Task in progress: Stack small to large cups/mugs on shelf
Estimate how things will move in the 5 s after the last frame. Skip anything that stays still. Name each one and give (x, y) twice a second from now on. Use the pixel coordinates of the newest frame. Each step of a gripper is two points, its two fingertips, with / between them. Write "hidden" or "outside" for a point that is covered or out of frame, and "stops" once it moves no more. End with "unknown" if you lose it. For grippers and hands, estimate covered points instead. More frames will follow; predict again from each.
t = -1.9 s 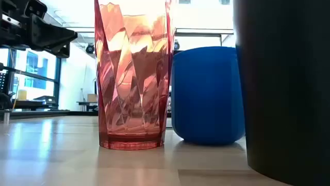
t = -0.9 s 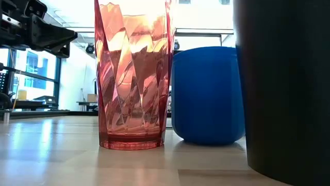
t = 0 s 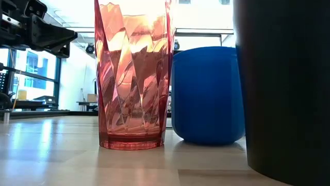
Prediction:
robot's right gripper: (258, 51)/(255, 54) (258, 51)/(255, 54) (258, 51)/(255, 54) (258, 51)/(255, 54) (258, 49)/(255, 53) (254, 40)/(252, 46) (275, 49)/(270, 56) (281, 24)/(273, 31) (255, 59)/(247, 64) (221, 81)/(214, 83) (226, 81)/(220, 83)

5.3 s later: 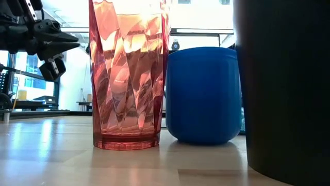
blue mug: (204, 96) (204, 96) (204, 96) (204, 96) (204, 96) (204, 96) (204, 96) (204, 96) (204, 96) (204, 96) (205, 89)
robot's right gripper: (220, 82)/(215, 83) (221, 82)/(215, 83) (222, 81)/(216, 82) (221, 59)/(216, 64) (218, 44)/(218, 53) (223, 54)/(227, 62) (214, 41)/(225, 52) (213, 54)/(230, 66) (209, 62)/(226, 72) (213, 77)/(231, 87) (219, 84)/(231, 90)

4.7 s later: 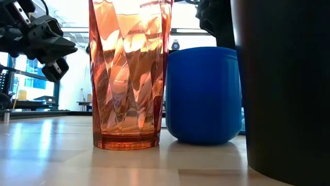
blue mug: (204, 96) (206, 84) (208, 71) (209, 54) (207, 17) (196, 1) (183, 8) (176, 18) (173, 26) (171, 31) (170, 32)
robot's right gripper: (215, 82)/(233, 91) (220, 85)/(229, 89) (221, 84)/(222, 84) (228, 57)/(228, 57) (234, 0)/(234, 0) outside (196, 10)/(196, 10) (181, 25)/(181, 25) (180, 35)/(180, 35) (179, 38)/(179, 38) (179, 40)/(179, 40)

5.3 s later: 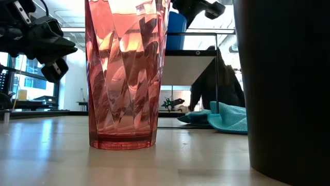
robot's right gripper: (178, 40)/(179, 40) (178, 38)/(182, 40) (171, 35)/(180, 40) (177, 35)/(185, 40) (170, 23)/(175, 29) (168, 21)/(168, 26) (162, 32)/(162, 35) (163, 36)/(162, 39) (162, 46)/(162, 49) (166, 50)/(166, 50) (173, 51)/(173, 51)

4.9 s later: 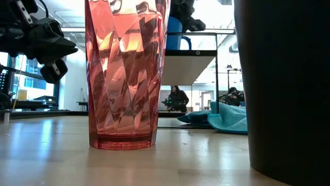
blue mug: (169, 35) (174, 34) stops
robot's right gripper: (171, 51)/(171, 51) (177, 51)/(177, 51) (177, 50)/(177, 50) (177, 49)/(177, 49) (176, 49)/(179, 50) (174, 49)/(180, 51) (174, 48)/(180, 50) (174, 47)/(180, 49) (174, 47)/(180, 49) (171, 34)/(177, 37) (182, 17)/(187, 21)

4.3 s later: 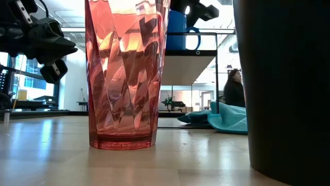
robot's left gripper: (75, 49)/(74, 47) (75, 50)/(74, 47) (75, 50)/(74, 47) (78, 9)/(77, 6) (67, 2)/outside outside outside outside outside outside outside
robot's right gripper: (174, 41)/(180, 44) (176, 25)/(181, 28) outside outside outside outside outside outside outside outside outside

